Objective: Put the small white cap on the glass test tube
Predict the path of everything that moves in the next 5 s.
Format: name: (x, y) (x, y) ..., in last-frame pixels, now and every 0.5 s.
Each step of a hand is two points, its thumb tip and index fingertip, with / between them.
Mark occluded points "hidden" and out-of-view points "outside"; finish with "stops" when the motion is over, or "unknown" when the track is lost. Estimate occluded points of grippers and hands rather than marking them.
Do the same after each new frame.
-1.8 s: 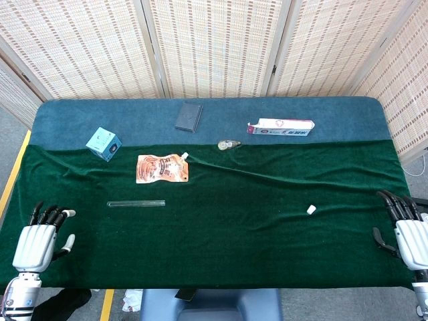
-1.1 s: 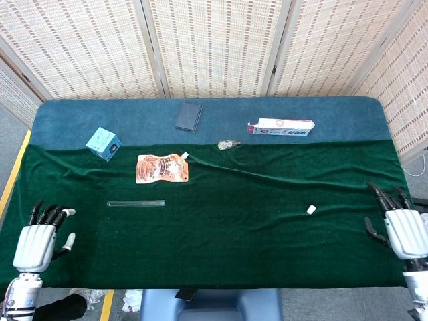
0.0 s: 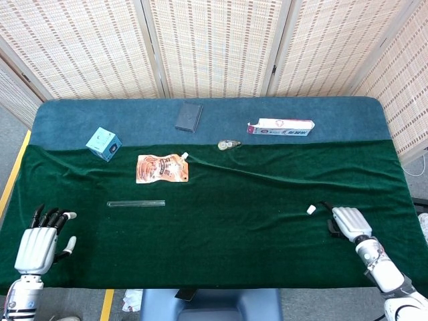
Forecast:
small white cap: (311, 209) (309, 212) (308, 214) (308, 214) (308, 214) (308, 214) (308, 214) (308, 214) (308, 213) (308, 208) (316, 197)
left robot hand: (74, 238)/(75, 215) (74, 239)/(75, 216) (74, 239)/(75, 217) (74, 240)/(75, 218) (74, 240)/(76, 218) (75, 240)/(76, 218) (75, 240)/(76, 218) (75, 240)/(76, 218) (75, 240)/(76, 217) (78, 235)/(81, 213) (105, 208)/(110, 191)
right robot hand: (330, 221)/(316, 204) (324, 224)/(312, 208) (322, 228)/(310, 212) (325, 228)/(318, 205) (326, 226)/(327, 191) (318, 223)/(315, 201) (311, 219)/(309, 208) (310, 218)/(309, 209) (310, 216)/(309, 208) (310, 212)/(308, 203) (321, 202)/(319, 192)

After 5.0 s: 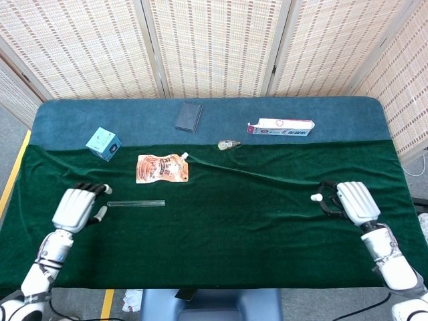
small white cap: (316, 197) (324, 200) (326, 202) (324, 202) (324, 202) (325, 201) (323, 200) (274, 203) (246, 207) (221, 211) (213, 214)
glass test tube: (136, 203) (136, 203) (136, 203) (136, 204) (136, 203) (137, 203) (142, 201) (166, 213) (178, 217) (189, 220) (191, 222)
left robot hand: (105, 208)/(110, 191) (130, 207)/(135, 193) (136, 209)/(138, 198) (137, 209)/(137, 200) (137, 207)/(137, 199) (138, 207)/(138, 199) (144, 206)/(145, 197) (169, 219)/(171, 208) (181, 222)/(183, 211) (191, 224)/(193, 214) (194, 225)/(195, 215)
right robot hand: (321, 202)/(319, 192) (329, 205)/(327, 195) (330, 207)/(328, 197) (329, 207)/(327, 197) (329, 207)/(327, 197) (330, 206)/(328, 196) (327, 205)/(326, 195) (280, 208)/(276, 197) (252, 211)/(246, 201) (227, 215)/(221, 205) (219, 217)/(213, 207)

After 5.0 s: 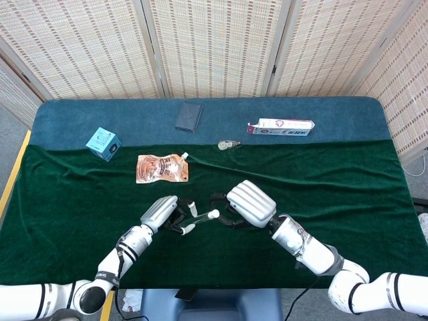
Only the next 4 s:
small white cap: (213, 214) (212, 215) (210, 215) (210, 215) (209, 214) (202, 211) (197, 212) stops
glass test tube: (191, 222) (191, 223) (191, 222) (189, 221) (183, 215) (175, 211) (170, 211) stops
left robot hand: (194, 225)/(195, 215) (195, 227)/(196, 216) (195, 226)/(196, 215) (192, 225)/(193, 215) (182, 219)/(183, 210) (173, 215)/(174, 206) (169, 215)/(170, 206) (155, 207)/(155, 195) (136, 196)/(137, 178)
right robot hand: (219, 217)/(213, 207) (218, 218)/(211, 208) (216, 218)/(209, 208) (216, 218)/(209, 208) (220, 211)/(205, 193) (244, 204)/(229, 181) (270, 201)/(257, 178) (297, 200)/(286, 176) (323, 199)/(315, 175)

